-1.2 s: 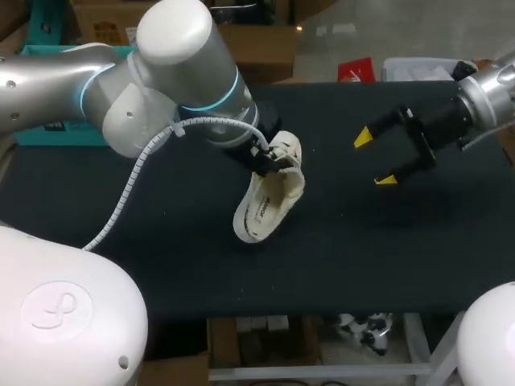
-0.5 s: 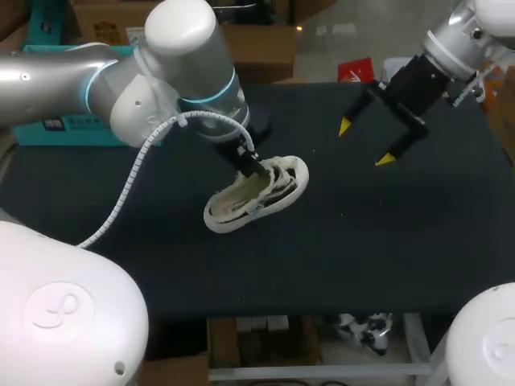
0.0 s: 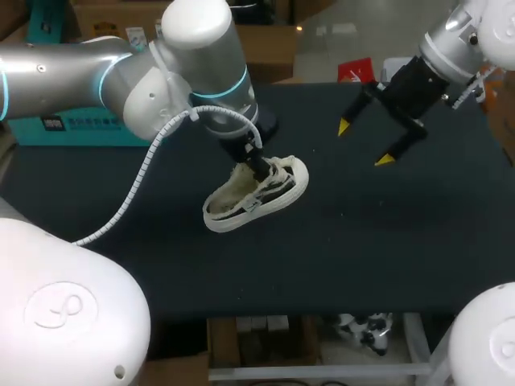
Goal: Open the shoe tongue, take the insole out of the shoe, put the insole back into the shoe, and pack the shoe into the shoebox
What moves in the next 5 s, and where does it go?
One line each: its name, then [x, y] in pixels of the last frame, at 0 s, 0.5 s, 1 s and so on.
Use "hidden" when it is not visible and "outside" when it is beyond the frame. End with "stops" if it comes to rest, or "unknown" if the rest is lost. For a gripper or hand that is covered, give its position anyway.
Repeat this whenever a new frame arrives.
black and white canvas shoe: [257, 194] [256, 193] [256, 192] [252, 183] [248, 171] [214, 134] [167, 100] [127, 78] [95, 62] [87, 62] [79, 61]
robot's left gripper: [252, 169] [250, 169] [243, 165] [241, 160] [234, 146] [197, 106] [147, 68] [100, 43] [72, 33] [53, 31] [57, 31]

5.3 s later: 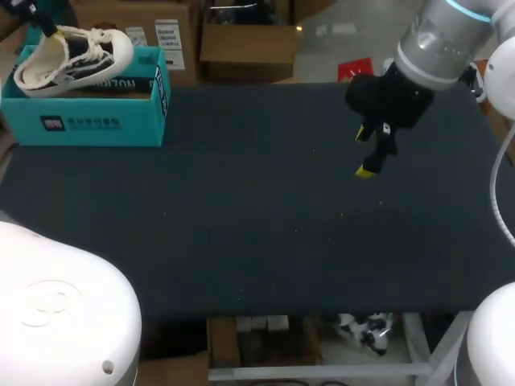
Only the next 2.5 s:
black and white canvas shoe: [74, 61] [75, 67] [79, 74] [91, 87] [94, 97] [94, 99]
robot's left gripper: [57, 32] [65, 42] [68, 45] [82, 63] [84, 74] [80, 62]

